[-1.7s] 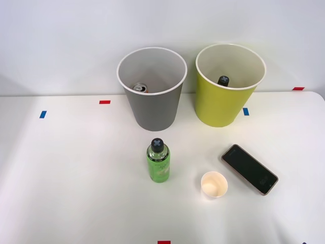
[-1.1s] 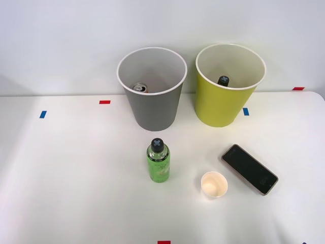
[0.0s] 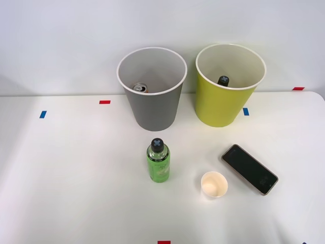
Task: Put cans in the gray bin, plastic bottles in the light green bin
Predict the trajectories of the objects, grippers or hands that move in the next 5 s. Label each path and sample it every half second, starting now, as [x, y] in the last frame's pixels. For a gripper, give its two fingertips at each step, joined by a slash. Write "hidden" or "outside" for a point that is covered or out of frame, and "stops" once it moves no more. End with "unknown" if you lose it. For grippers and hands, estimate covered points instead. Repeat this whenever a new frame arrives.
robot's right gripper: outside outside outside outside outside outside/[276, 223] [207, 218]/[235, 184] [190, 202]/[217, 171] [179, 194]/[204, 162] [169, 187]/[194, 156] [162, 183]/[186, 153]

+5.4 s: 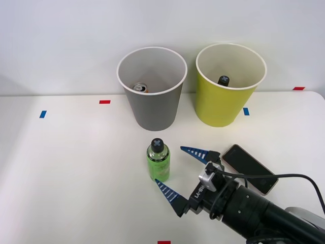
green plastic bottle with black cap: [158, 161] [158, 161] [158, 161] [158, 161] [158, 161] [158, 161] [159, 161] [163, 159] [161, 160] [157, 133] [174, 72]
robot's right gripper: [158, 180]/[181, 150] [154, 178]/[177, 148] [152, 174]/[174, 145] [148, 173]/[170, 144] [150, 168]/[172, 140] [147, 167]/[170, 140] [150, 165]/[170, 141] [159, 157]/[162, 153] [153, 160]/[153, 159] [146, 133]/[146, 133] [165, 64]/[165, 64]

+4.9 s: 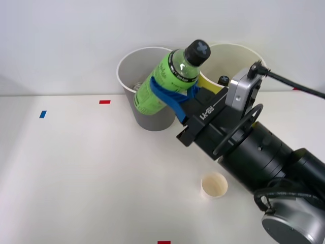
green plastic bottle with black cap: [169, 80] [212, 26] [242, 13] [244, 23] [235, 64] [234, 81] [235, 85] stops
plastic bottle with black cap: [219, 97] hidden [219, 97] [219, 97] [224, 98] hidden [227, 97] stops
robot's right gripper: [160, 73]/[161, 73] [205, 16]/[206, 16] [239, 5]/[240, 5] [239, 15]/[239, 15] [217, 21]/[248, 12] [218, 38]/[254, 25] [240, 85]/[275, 74] [243, 141]/[278, 137] [247, 164]/[286, 162] [248, 161]/[288, 161] [246, 180]/[286, 177]

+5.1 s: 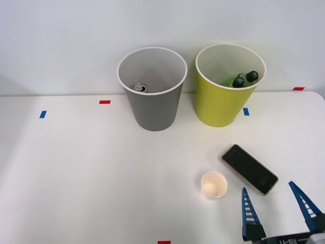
robot's right gripper: [247, 194]/[291, 188] [238, 237]/[282, 229] outside outside stops

